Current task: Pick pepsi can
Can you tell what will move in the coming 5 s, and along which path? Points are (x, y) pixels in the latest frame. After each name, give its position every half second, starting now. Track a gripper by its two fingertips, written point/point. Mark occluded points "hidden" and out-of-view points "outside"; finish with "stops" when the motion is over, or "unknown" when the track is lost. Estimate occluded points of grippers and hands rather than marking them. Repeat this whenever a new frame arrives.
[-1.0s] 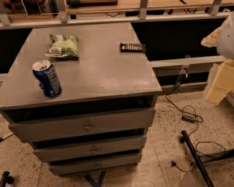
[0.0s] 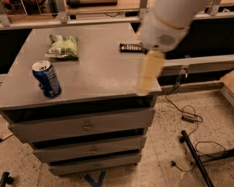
blue Pepsi can: (47, 79) (47, 79) (47, 79) (47, 79) (47, 79) (47, 79) (47, 79) (47, 79) (47, 79) (46, 79) (42, 78)
robot gripper with yellow fingers: (143, 93)/(138, 36) (84, 96)/(80, 37) (59, 98)/(55, 39) (60, 95)/(55, 41) (61, 93)/(54, 44) (58, 92)/(52, 48) (55, 91)/(49, 52) (51, 92)/(46, 56) (48, 96)/(39, 61) (42, 93)/(36, 66) (37, 88)/(33, 68)

